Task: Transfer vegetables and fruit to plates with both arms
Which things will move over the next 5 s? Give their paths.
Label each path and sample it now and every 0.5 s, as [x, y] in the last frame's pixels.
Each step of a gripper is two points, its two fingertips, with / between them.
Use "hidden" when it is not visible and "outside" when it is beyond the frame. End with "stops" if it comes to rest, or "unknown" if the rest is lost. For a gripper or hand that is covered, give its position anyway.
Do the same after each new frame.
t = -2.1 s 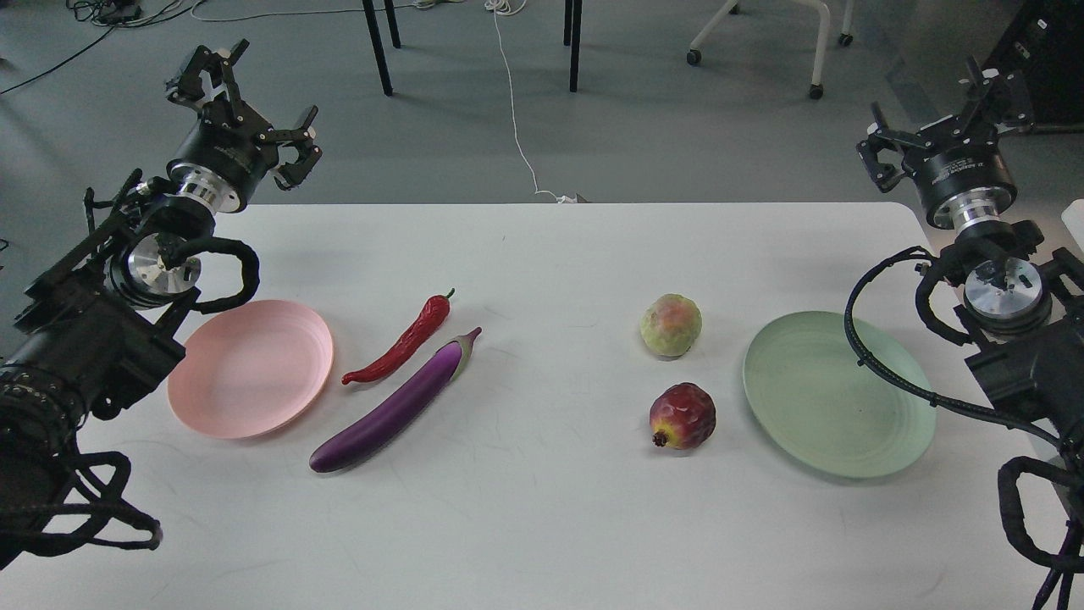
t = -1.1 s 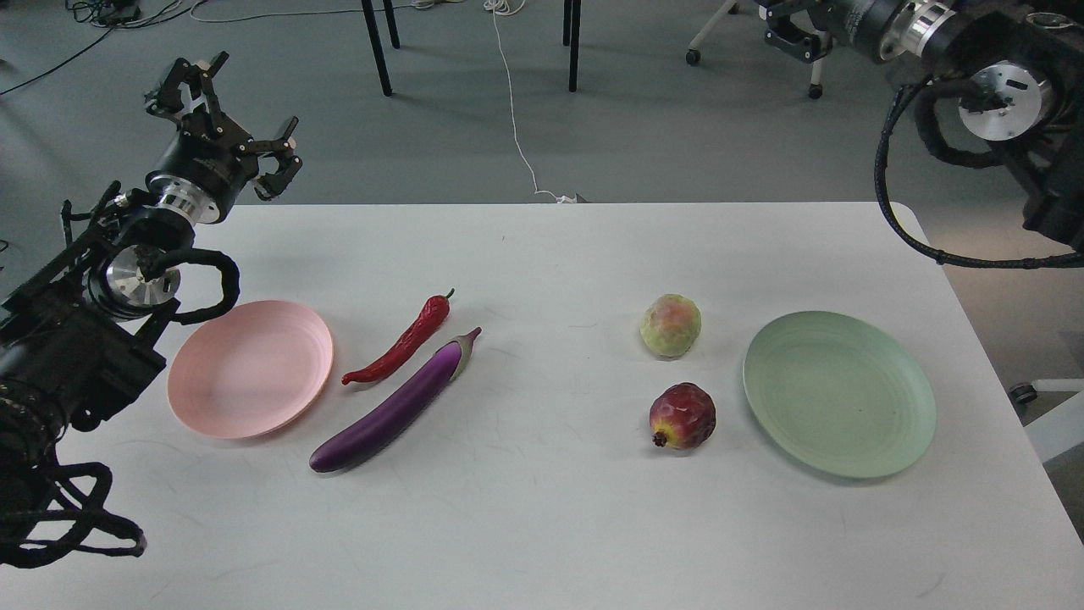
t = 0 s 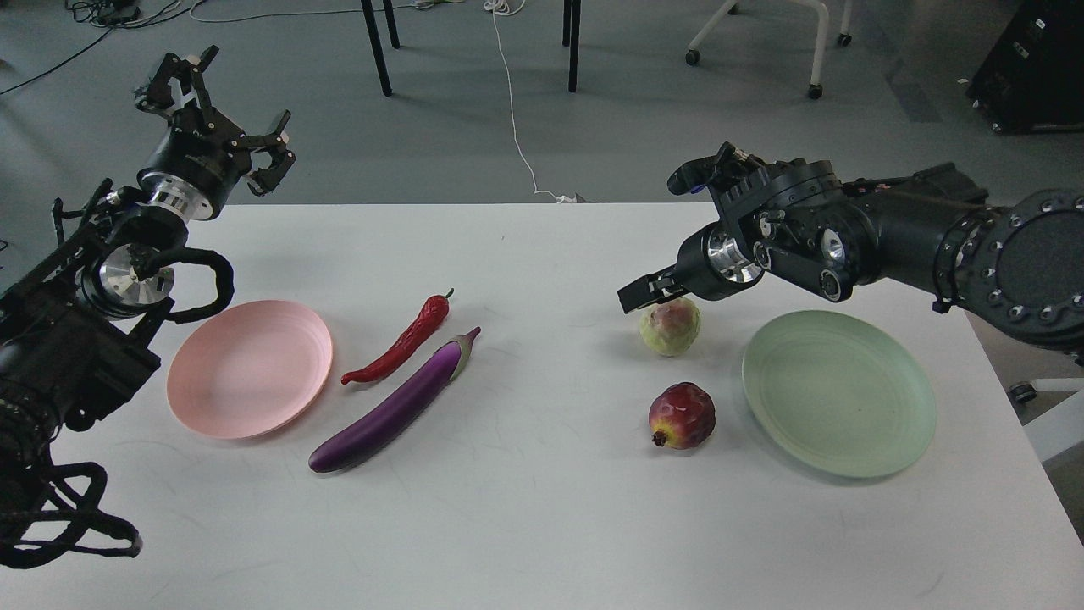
green-pink peach: [671, 325] [671, 325] [717, 327] [847, 333] [857, 359] stops
dark red pomegranate: [683, 415] [683, 415] [683, 415] [683, 415] [683, 415] [683, 415] [683, 415] [689, 407] [709, 364] [775, 373] [789, 371]
robot's left gripper: [216, 52]/[284, 110] [215, 52]/[283, 111] [200, 56]/[269, 114] [206, 59]/[273, 118] [199, 58]/[267, 117] [198, 59]/[266, 117] [184, 58]/[253, 117] [150, 68]/[221, 127] stops
robot's right gripper: [626, 310]/[680, 294] [645, 334]/[689, 315] [672, 309]/[705, 297] [828, 325]/[867, 313] [836, 355]/[894, 340] [755, 332]/[807, 309] [636, 390]/[682, 357] [665, 424]/[698, 398] [690, 366]/[719, 343] [773, 392]/[816, 361] [774, 319]/[829, 299]

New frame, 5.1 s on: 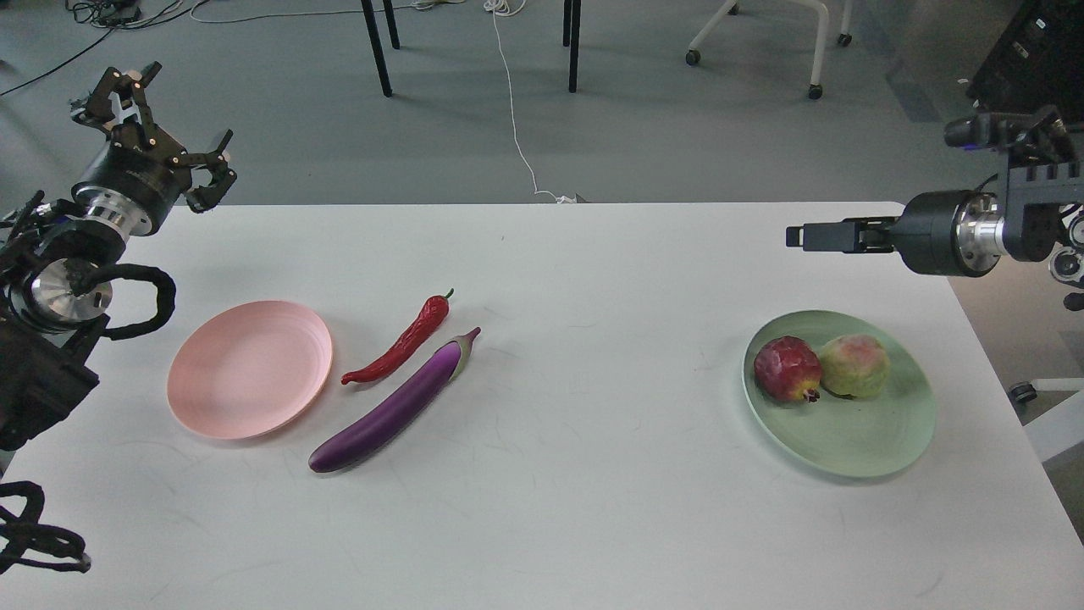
purple eggplant: [396, 405] [396, 405] [396, 405] [396, 405] [396, 405] [402, 399] [341, 375] [249, 351] [251, 363] stops
robot's left gripper: [154, 69]/[223, 129] [364, 41]/[381, 115] [515, 267]/[470, 271] [452, 387]/[416, 345] [436, 392]/[409, 362] [428, 403]/[419, 392] [376, 324]/[369, 318] [281, 339]/[250, 327] [285, 326]/[248, 312] [439, 330]/[414, 305] [431, 360]/[409, 335]
robot's right gripper: [783, 259]/[840, 254] [896, 7]/[910, 73] [969, 26]/[911, 102] [952, 69]/[871, 121] [957, 75]/[876, 128] [941, 64]/[860, 119] [966, 67]/[883, 121] [951, 72]/[871, 127] stops

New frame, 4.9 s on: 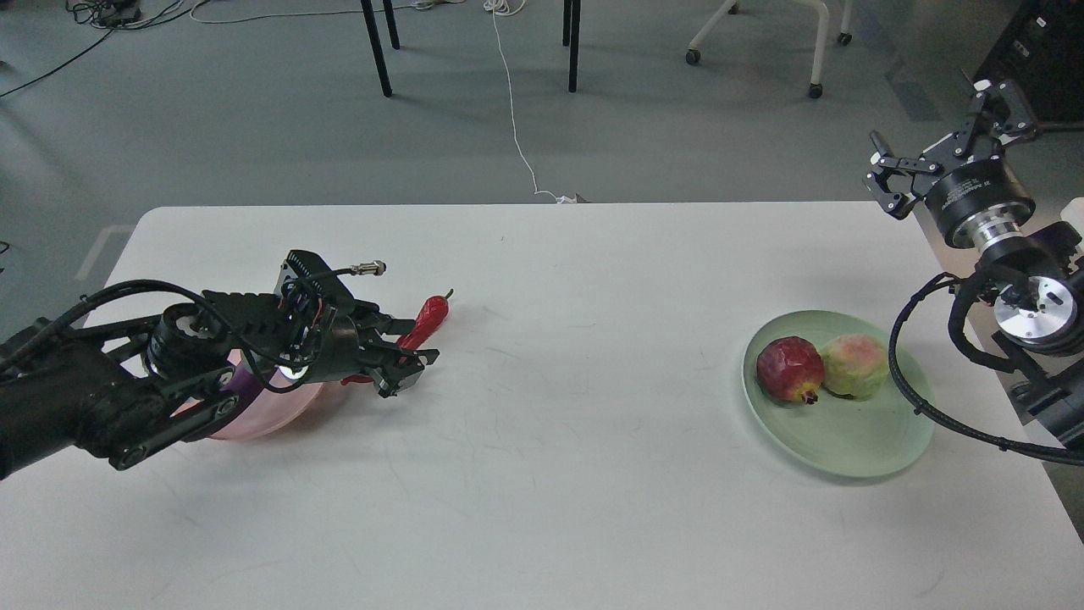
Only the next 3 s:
red chili pepper: [403, 342] [403, 342] [400, 338] [226, 305] [211, 356] [232, 369] [232, 369]
robot's left gripper: [433, 361]/[411, 335] [416, 349]/[404, 337] [422, 345]/[417, 340] [246, 312]/[239, 306] [226, 347]/[191, 322] [267, 208]/[221, 220] [183, 14]/[212, 84]
robot's right gripper: [959, 74]/[879, 129] [965, 73]/[884, 129] [969, 75]/[888, 131] [966, 84]/[886, 139] [961, 79]/[883, 136] [971, 73]/[892, 130] [1003, 44]/[913, 98]

